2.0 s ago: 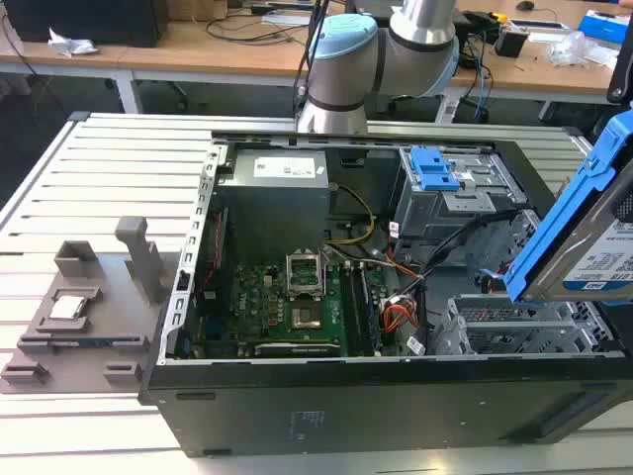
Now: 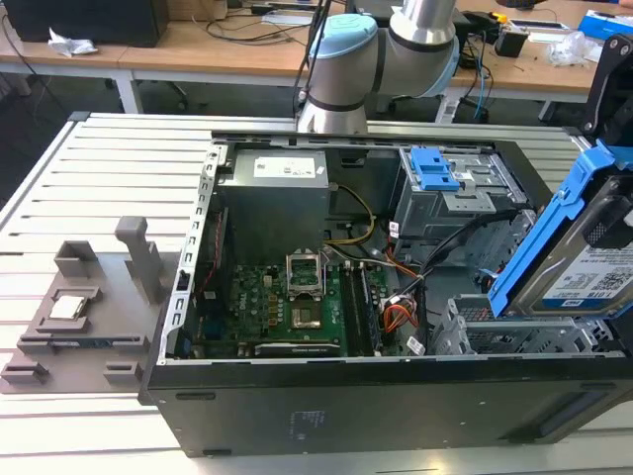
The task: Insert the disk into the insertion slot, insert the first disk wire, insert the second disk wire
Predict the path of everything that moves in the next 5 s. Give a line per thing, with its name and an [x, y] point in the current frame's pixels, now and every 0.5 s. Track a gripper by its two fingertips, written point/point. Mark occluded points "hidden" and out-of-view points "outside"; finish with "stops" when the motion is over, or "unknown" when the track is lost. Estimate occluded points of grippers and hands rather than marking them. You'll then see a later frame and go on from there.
hard disk in blue caddy: [610, 237] [608, 240] [605, 243] [602, 246] [600, 249] [598, 251] [595, 250] [590, 247] [586, 245] [582, 242] [579, 245]
gripper: [583, 207]/[605, 235] [581, 210]/[603, 237] [578, 215]/[599, 242] [576, 217]/[597, 245] [574, 220]/[594, 248] [571, 224]/[591, 251] [567, 218]/[586, 245] [560, 210]/[578, 236] [558, 212]/[576, 238] [556, 216]/[574, 242] [556, 216]/[573, 242]

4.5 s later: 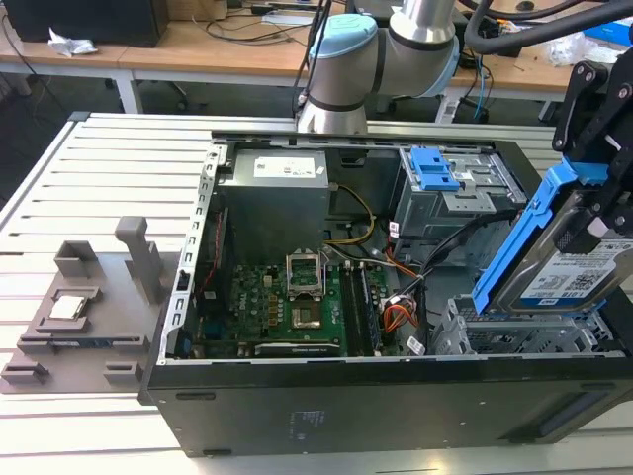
hard disk in blue caddy: [582, 242] [579, 245] [577, 248] [574, 251] [568, 251] [563, 251] [558, 253] [552, 260] [546, 268] [540, 276] [534, 284]
gripper: [556, 216]/[574, 242] [556, 216]/[573, 242] [553, 220]/[570, 246] [550, 224]/[567, 250] [545, 226]/[561, 252] [539, 224]/[555, 249] [535, 226]/[550, 251] [530, 235]/[544, 259] [525, 243]/[538, 267] [522, 248]/[535, 272] [517, 255]/[530, 279]

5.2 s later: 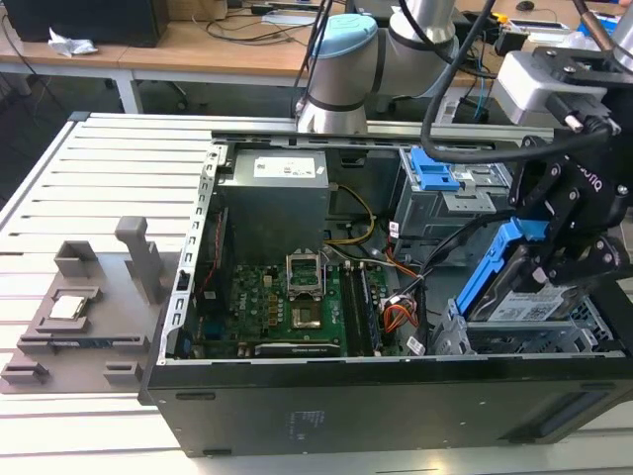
hard disk in blue caddy: [531, 287] [522, 300] [514, 314] [505, 327] [496, 340] [493, 345] stops
gripper: [515, 258]/[527, 283] [512, 263]/[524, 287] [512, 263]/[524, 287] [511, 259]/[526, 290] [514, 269]/[520, 281] [517, 275]/[518, 275] [517, 275]/[518, 275] [526, 275]/[526, 275] [553, 271]/[554, 271] [560, 272]/[560, 272] [561, 273]/[562, 274]

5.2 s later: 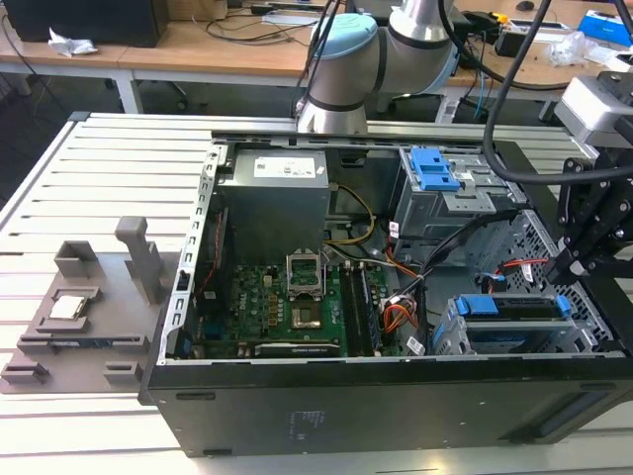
gripper: [562, 274]/[562, 275] [559, 278]/[560, 279] [557, 281]/[557, 282] [557, 281]/[557, 282] [557, 281]/[557, 282] [553, 276]/[560, 288] [550, 270]/[565, 293] [549, 271]/[566, 294] [548, 270]/[565, 293] [546, 263]/[563, 285] [544, 257]/[561, 279]

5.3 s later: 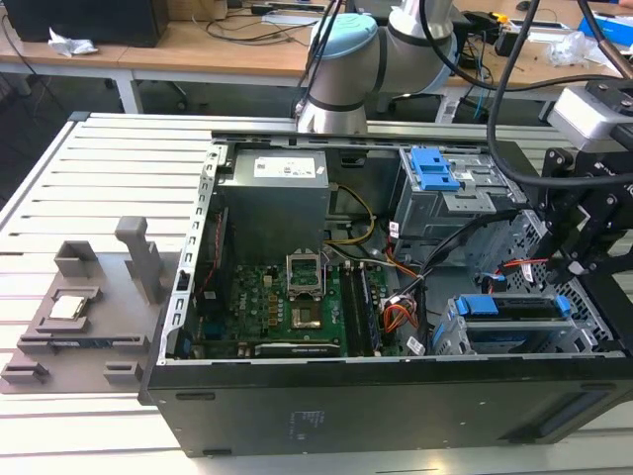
red and black disk power wire: [520, 264] [520, 264] [520, 264] [520, 264] [520, 264] [520, 264] [520, 264] [520, 264] [517, 265] [512, 267] [507, 268]
gripper: [544, 255]/[561, 275] [544, 250]/[561, 270] [546, 246]/[564, 266] [548, 247]/[567, 267] [549, 247]/[568, 266] [552, 252]/[571, 270] [553, 253]/[572, 272] [558, 259]/[566, 267] [560, 261]/[565, 265] [564, 254]/[569, 259] [554, 259]/[559, 264]

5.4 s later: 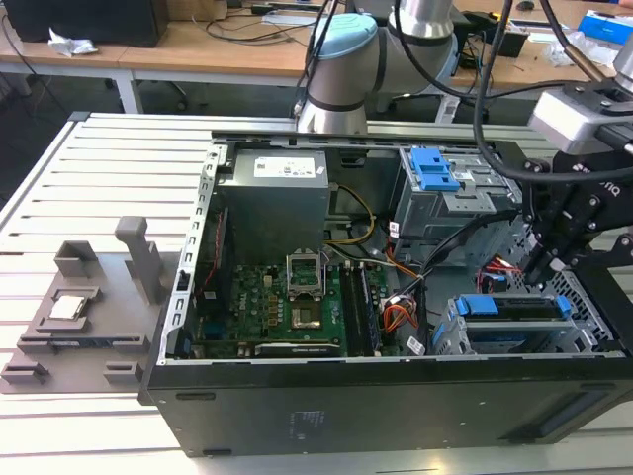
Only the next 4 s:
gripper: [539, 268]/[544, 273] [528, 272]/[533, 277] [526, 272]/[530, 278] [526, 272]/[530, 278] [526, 273]/[530, 279] [531, 282]/[535, 288] [533, 287]/[538, 293] [533, 291]/[538, 296] [532, 293]/[536, 299]

